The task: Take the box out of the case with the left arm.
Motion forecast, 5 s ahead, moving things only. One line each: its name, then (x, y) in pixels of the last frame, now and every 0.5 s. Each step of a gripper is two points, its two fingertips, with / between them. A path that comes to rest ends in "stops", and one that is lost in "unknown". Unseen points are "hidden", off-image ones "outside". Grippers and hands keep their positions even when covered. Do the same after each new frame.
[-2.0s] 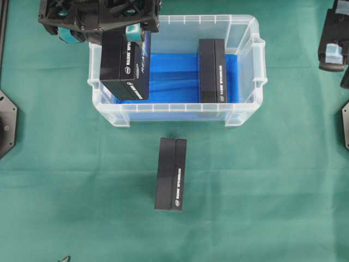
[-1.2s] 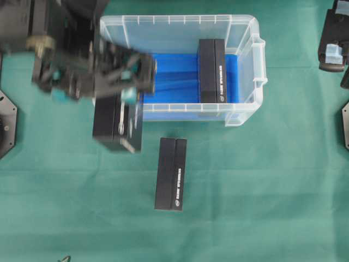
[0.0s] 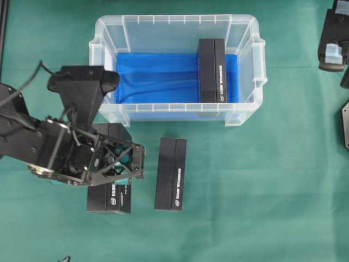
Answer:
black RealSense box: (110, 168) (111, 169) (116, 171) (117, 171) stops
robot's left gripper: (90, 165)/(118, 166) (95, 167)/(120, 168) (103, 171)/(126, 171) (103, 171)/(126, 171) (97, 171)/(135, 172) (100, 172)/(139, 174) (83, 162)/(127, 164) (56, 161)/(99, 165) (24, 153)/(65, 157) (26, 96)/(67, 99) (22, 62)/(63, 64)

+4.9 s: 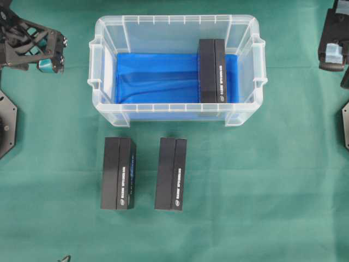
robot's left gripper: (22, 62)/(63, 64) (29, 63)/(70, 65) (92, 53)/(135, 56) (157, 54)/(201, 59) (185, 59)/(228, 64) (198, 65)/(239, 69) (198, 64)/(239, 68) (198, 64)/(239, 67) (196, 65)/(236, 69) (197, 69)/(236, 71) (199, 73)/(237, 74)

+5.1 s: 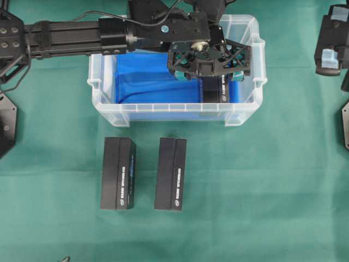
black RealSense box: (214, 74) (213, 74) (211, 74) (210, 70) (212, 63) (214, 57) stops
robot's left gripper: (199, 75)/(236, 76) (201, 79)/(229, 80) (203, 80)/(227, 81) (198, 76)/(222, 76) (204, 62)/(231, 60) (202, 51)/(231, 50) stops

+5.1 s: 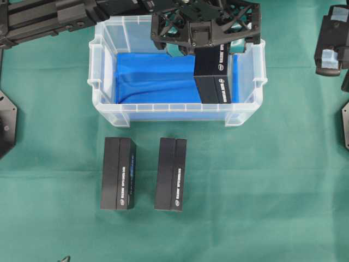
black RealSense box: (212, 56) (213, 56) (213, 107) (214, 158) (212, 167) (212, 165) (215, 169) (213, 174) (210, 177) (212, 180) (214, 181)
robot's left gripper: (202, 50)/(231, 48) (202, 50)/(231, 49) (206, 98)/(236, 97) (200, 163)/(231, 163) (199, 164)/(230, 165) (195, 162)/(224, 162) (206, 171)/(233, 171) (203, 176)/(228, 177) (200, 178)/(224, 180) (202, 182)/(226, 184) (195, 182)/(231, 185)

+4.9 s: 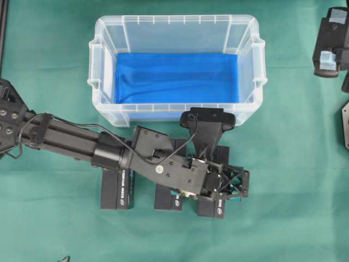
robot's left gripper: (195, 182)/(231, 186) (198, 179)/(233, 182) (208, 174)/(248, 179) (202, 173)/(241, 181) (134, 162)/(173, 170) (54, 159)/(90, 164) (40, 153)/(75, 158) (35, 104)/(71, 107) (31, 80)/(66, 81) (28, 79)/(63, 80) (28, 79)/(63, 80)

